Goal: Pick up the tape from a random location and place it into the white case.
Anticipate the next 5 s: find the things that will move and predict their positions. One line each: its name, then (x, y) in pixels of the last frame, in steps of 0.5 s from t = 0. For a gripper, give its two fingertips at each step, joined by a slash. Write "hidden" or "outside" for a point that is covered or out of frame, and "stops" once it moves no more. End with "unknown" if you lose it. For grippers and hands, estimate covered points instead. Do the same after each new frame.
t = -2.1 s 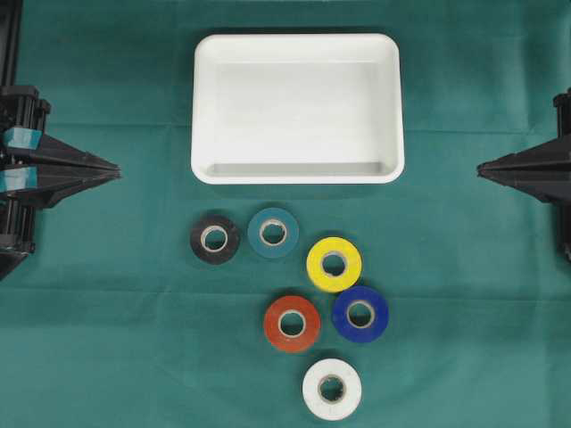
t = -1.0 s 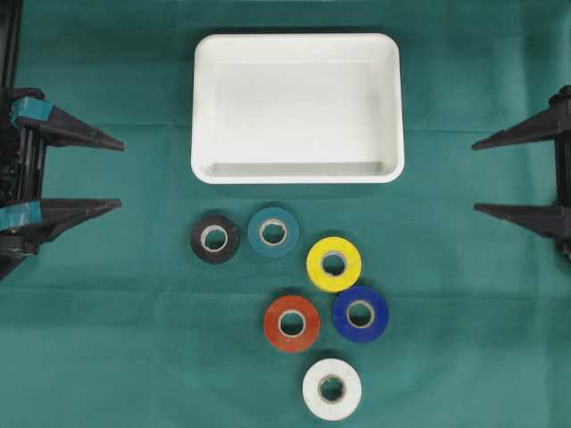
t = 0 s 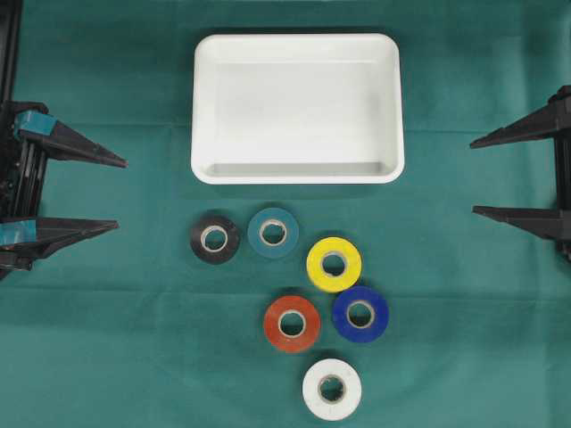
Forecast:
robot's left gripper: (126, 158)/(113, 238) (170, 167)/(158, 244) (192, 169)/(182, 247) (203, 184)/(196, 256) (196, 192)/(193, 260) (195, 192)/(192, 260) (195, 192)/(192, 260) (200, 196)/(198, 262) (206, 218)/(206, 279) (214, 225)/(216, 283) (216, 234)/(217, 289)
robot's right gripper: (482, 217)/(475, 137) (479, 218)/(472, 139) (479, 219)/(472, 140) (478, 219)/(471, 141) (477, 221)/(470, 142) (472, 222)/(465, 144) (472, 222)/(465, 144) (472, 221)/(465, 144) (470, 222)/(463, 145) (467, 224)/(460, 147) (466, 224)/(459, 147)

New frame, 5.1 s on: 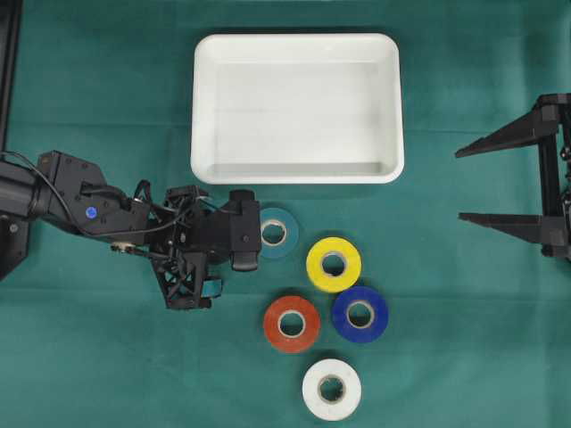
black tape roll: (215, 240) hidden hidden hidden (212, 231) (210, 219) (207, 210) (207, 210) (207, 210) (197, 160) (187, 109)
robot's left gripper: (216, 235)/(217, 291) (217, 248)/(217, 266) (214, 252)/(214, 262) (213, 249)/(213, 260) (209, 241)/(209, 252) (211, 226)/(211, 239) (206, 221)/(207, 235) (207, 221)/(207, 235) (206, 221)/(207, 235) (207, 220)/(207, 233) (205, 141)/(208, 153)

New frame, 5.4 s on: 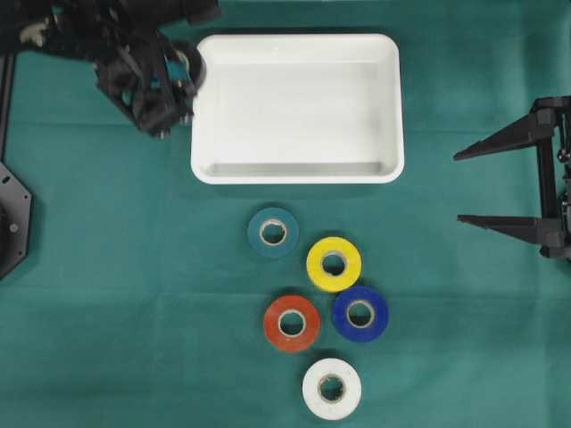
black tape roll: (179, 68) (188, 58) (272, 61) (294, 62) (292, 62) (291, 64) (290, 75) (290, 85) (287, 100) (288, 107) (288, 115)
robot's left gripper: (187, 79)/(192, 89) (200, 70)/(205, 80) (282, 73)/(286, 84) (302, 75)/(306, 86) (301, 76)/(305, 87) (299, 77)/(303, 88) (299, 77)/(303, 88) (299, 97)/(303, 107) (299, 113)/(302, 122) (297, 115)/(301, 125) (290, 98)/(306, 147)

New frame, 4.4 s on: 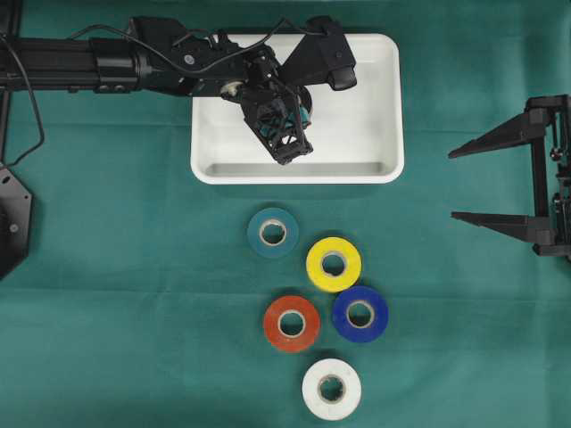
robot's left gripper: (298, 116)/(301, 125) (289, 98)/(307, 147) (285, 99)/(301, 148) (283, 64)/(302, 121) (292, 92)/(305, 151) (300, 155)/(303, 219) (268, 145)/(269, 213) (187, 132)/(186, 206) (129, 137)/(126, 210) stops
robot's right gripper: (457, 223)/(452, 148) (456, 223)/(451, 149) (456, 223)/(451, 149) (456, 223)/(451, 149) (456, 223)/(451, 149) (456, 223)/(451, 149) (456, 222)/(451, 148) (457, 222)/(451, 147) (457, 222)/(451, 147) (456, 222)/(451, 147) (457, 234)/(448, 160)

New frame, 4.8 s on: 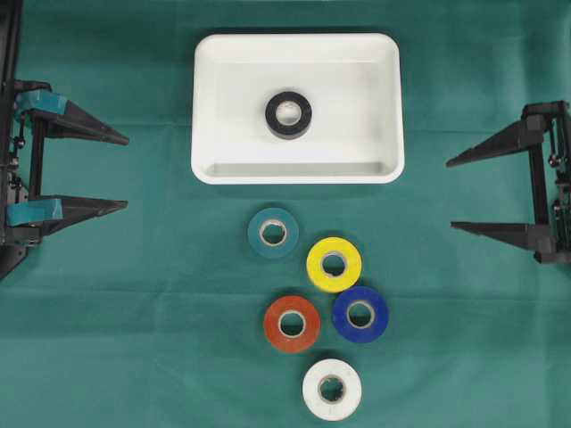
robot's right gripper: (457, 231)/(450, 156) (453, 236)/(444, 161) (398, 251)/(388, 177) (334, 262)/(324, 188) (335, 261)/(325, 188) (340, 261)/(334, 193) (346, 261)/(342, 195) (347, 261)/(343, 195) (347, 261)/(343, 195) (347, 261)/(342, 195) (336, 268)/(332, 204)

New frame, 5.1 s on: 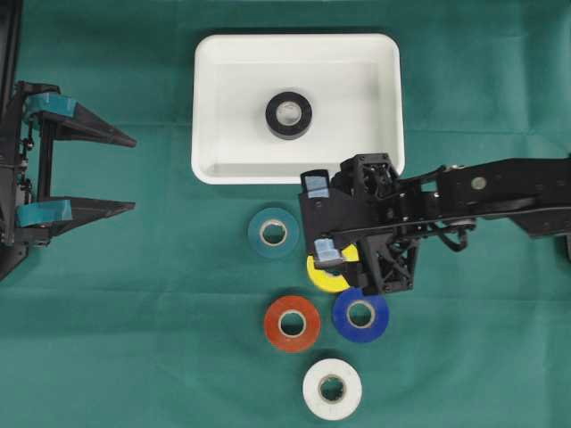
yellow tape roll: (334, 264) (334, 264) (334, 264) (332, 265) (330, 266) (332, 262) (338, 255) (343, 253) stops
robot's right gripper: (335, 270)/(330, 208) (327, 277)/(324, 220) (325, 280)/(322, 225) (322, 271)/(320, 234) (322, 263)/(321, 242) (328, 254)/(327, 231) (338, 240)/(337, 215) (343, 239)/(342, 214) stops

